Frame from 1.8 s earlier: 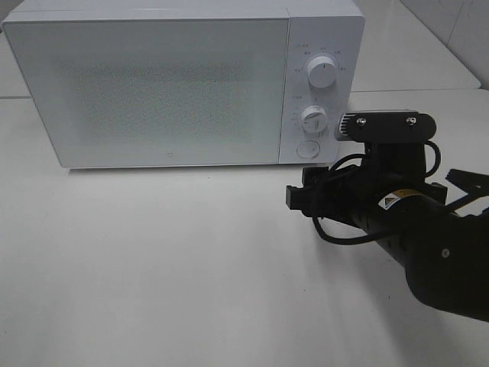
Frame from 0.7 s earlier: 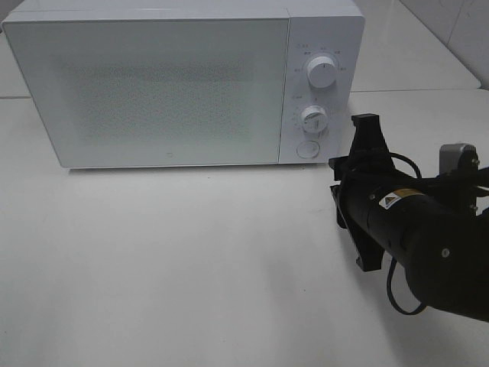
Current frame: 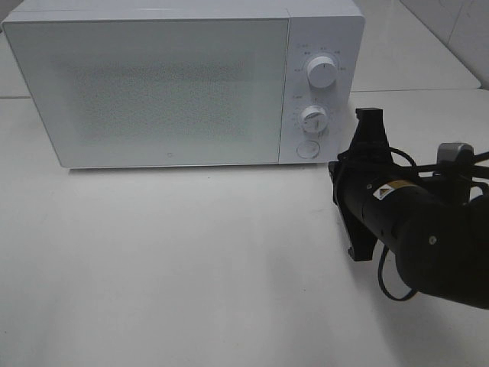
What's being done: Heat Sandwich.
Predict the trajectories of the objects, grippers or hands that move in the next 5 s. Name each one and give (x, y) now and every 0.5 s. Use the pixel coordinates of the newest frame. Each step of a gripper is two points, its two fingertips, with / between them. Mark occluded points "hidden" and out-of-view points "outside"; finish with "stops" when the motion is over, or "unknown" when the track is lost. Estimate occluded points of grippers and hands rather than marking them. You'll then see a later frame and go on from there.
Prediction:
white microwave door: (155, 93) (155, 93) (155, 93) (155, 93) (153, 98) (141, 119) (128, 141) (99, 164) (89, 170) stops
right gripper: (333, 163)/(333, 168) (316, 151)/(316, 156) (310, 149)/(310, 153) (308, 147)/(308, 152) (307, 147)/(307, 151) (306, 146)/(306, 151) (306, 145)/(306, 150) (306, 145)/(306, 150) (305, 148)/(305, 152) (304, 152)/(304, 157) (307, 157)/(308, 162)

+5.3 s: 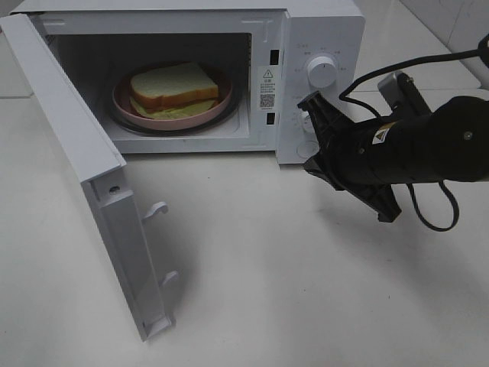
right gripper: (307, 163)/(309, 167) (327, 196)/(332, 198) (348, 200)/(358, 204) (361, 213)/(371, 220) (366, 233)/(367, 248) (372, 238)/(367, 259) (365, 221)/(360, 249) (326, 181)/(323, 214) (271, 148)/(269, 182) (236, 129)/(233, 163) (213, 122)/(210, 155)

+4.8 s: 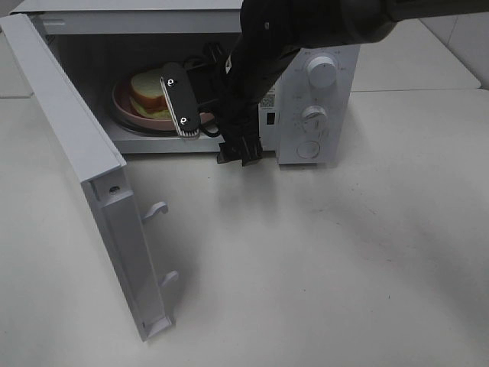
pink plate: (173, 97) (173, 97) (172, 97) (170, 96) (171, 94) (173, 96) (178, 101) (180, 105) (180, 110) (180, 115) (202, 132)
sandwich: (174, 90) (174, 90) (174, 90) (172, 89) (172, 88) (173, 90) (177, 95) (179, 100) (179, 106) (179, 112) (200, 128)
right gripper: (220, 125)/(218, 159) (203, 117)/(200, 149) (194, 111)/(191, 143) (191, 111)/(187, 142) (185, 113)/(180, 151) (182, 118)/(178, 145) (185, 124)/(182, 138) (190, 128)/(188, 141) (201, 135)/(201, 147) (214, 142)/(215, 154) (242, 156)/(244, 167)

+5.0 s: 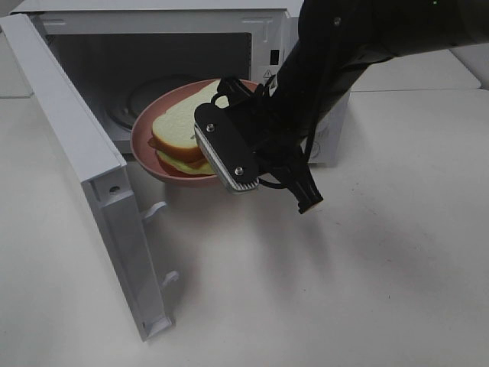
pink plate: (202, 132) (239, 151) (281, 173) (336, 192) (406, 201) (466, 190) (487, 182) hidden hidden (487, 248) (487, 251)
sandwich: (200, 128) (235, 146) (275, 168) (328, 187) (399, 197) (463, 188) (487, 179) hidden hidden (487, 243) (487, 246)
right gripper: (242, 156)/(244, 167) (284, 178)/(286, 190) (330, 209)/(329, 225) (381, 243)/(374, 263) (438, 258)/(432, 278) (483, 241)/(482, 256) (487, 226)/(487, 241) outside (487, 241)/(487, 256) (482, 245)/(480, 261) (462, 249)/(457, 264)

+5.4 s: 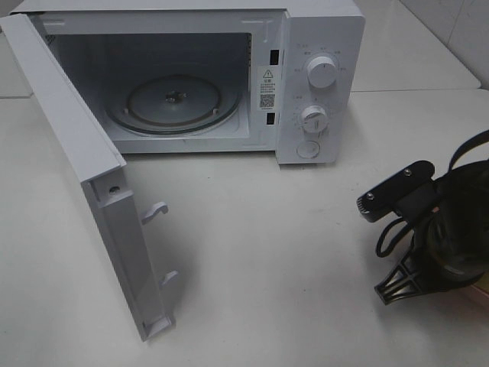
pink plate: (487, 255) (487, 247) (487, 242) stops
sandwich: (487, 249) (487, 241) (487, 235) stops
right gripper: (442, 250)/(434, 265) (439, 241)/(428, 256) (443, 234)/(424, 252) (445, 232)/(418, 252) (447, 230)/(411, 252) (446, 227)/(403, 252) (458, 209)/(420, 232) (483, 201)/(453, 224) (487, 195)/(487, 216) outside outside

